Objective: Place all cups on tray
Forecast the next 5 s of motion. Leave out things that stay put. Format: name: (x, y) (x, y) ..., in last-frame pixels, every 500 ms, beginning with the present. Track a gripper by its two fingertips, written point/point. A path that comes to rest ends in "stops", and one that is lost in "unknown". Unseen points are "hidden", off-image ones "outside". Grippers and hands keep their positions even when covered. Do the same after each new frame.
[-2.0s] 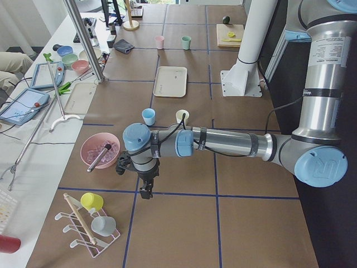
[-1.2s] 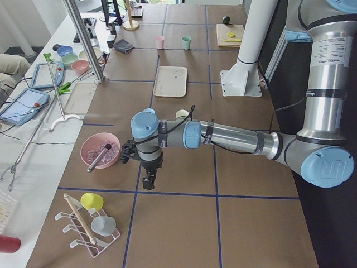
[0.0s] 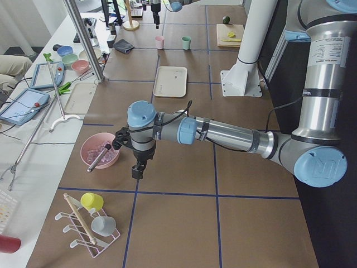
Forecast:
pink cup: (160, 42) (160, 42) (160, 42) (159, 45) (159, 52) (158, 58) (163, 66) stops
robot's left gripper: (141, 177)/(150, 159) (140, 176)/(150, 159) (140, 177)/(150, 159) (140, 176)/(150, 159) (140, 177)/(150, 159) (141, 177)/(150, 159) (141, 177)/(150, 159) (141, 177)/(150, 159) (140, 175)/(149, 157) (144, 148)/(149, 133) (167, 125)/(169, 112)
robot's right gripper: (159, 30)/(157, 25) (160, 38)/(158, 33) (161, 40)/(160, 35) (160, 40)/(160, 39) (158, 40)/(158, 40) (161, 55)/(161, 55) (165, 63)/(166, 63) (166, 63)/(166, 63) (162, 57)/(163, 53) (161, 36)/(161, 31) (170, 21)/(167, 16)

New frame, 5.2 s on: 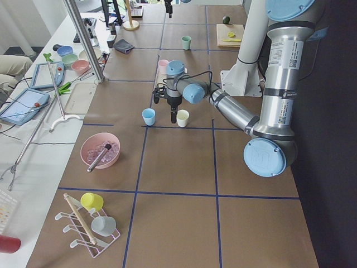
cream cup: (182, 118) (182, 118) (182, 118) (182, 116) (179, 101) (178, 91) (178, 88) stops
robot's left gripper: (174, 123)/(174, 111) (182, 121)/(181, 109) (182, 124)/(181, 114) (182, 124)/(181, 118) (180, 110)/(180, 109) (179, 89)/(179, 89) (181, 87)/(180, 87) (181, 90)/(180, 86) (180, 88)/(177, 79) (178, 93)/(178, 83) (178, 94)/(178, 83)
robot's right gripper: (172, 19)/(169, 14) (172, 19)/(169, 14) (172, 19)/(169, 14) (172, 19)/(169, 14) (172, 19)/(169, 14) (172, 19)/(169, 14) (172, 18)/(169, 14) (172, 18)/(169, 13) (172, 18)/(170, 13) (180, 26)/(179, 21) (187, 34)/(186, 29)

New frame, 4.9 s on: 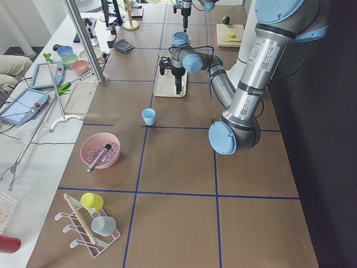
green cup: (186, 42) (186, 42) hidden hidden hidden hidden hidden hidden hidden hidden (180, 66)
robot's left gripper: (178, 94)/(178, 83) (178, 94)/(178, 83) (178, 94)/(178, 84) (178, 94)/(178, 84) (179, 94)/(178, 84) (179, 95)/(178, 84) (179, 95)/(178, 84) (179, 95)/(178, 84) (173, 97)/(173, 87) (153, 113)/(154, 102) (145, 124)/(146, 112)
robot's right gripper: (186, 33)/(186, 28) (189, 38)/(188, 33) (188, 40)/(188, 38) (186, 41)/(186, 41) (184, 49)/(184, 49) (185, 60)/(185, 60) (184, 62)/(184, 62) (181, 62)/(182, 59) (173, 47)/(175, 42) (172, 29)/(171, 24) (174, 25)/(172, 20)

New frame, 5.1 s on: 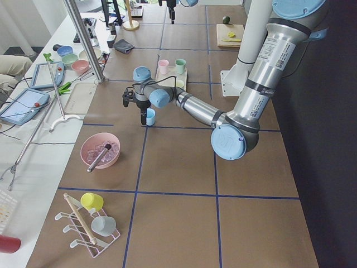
blue cup: (148, 117) (148, 115) (148, 113) (148, 110) (155, 93) (160, 83) (161, 84) (163, 85) hidden hidden (163, 85)
robot's left gripper: (145, 124)/(146, 112) (148, 125)/(149, 113) (151, 125)/(151, 115) (149, 113)/(149, 113) (153, 92)/(152, 92) (164, 86)/(164, 86) (166, 90)/(164, 85) (161, 97)/(160, 86) (149, 123)/(153, 110) (148, 163)/(155, 147) (160, 183)/(165, 164)
robot's right gripper: (174, 25)/(172, 20) (174, 25)/(172, 20) (174, 25)/(173, 20) (174, 25)/(173, 20) (174, 25)/(173, 20) (174, 25)/(173, 20) (174, 25)/(173, 20) (175, 23)/(173, 17) (180, 12)/(177, 7) (188, 3)/outside (188, 3)/outside

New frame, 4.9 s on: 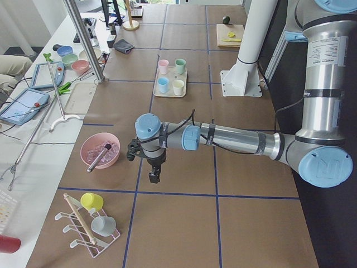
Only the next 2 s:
robot's left gripper: (158, 180)/(163, 162) (165, 191)/(168, 172) (167, 194)/(170, 175) stops

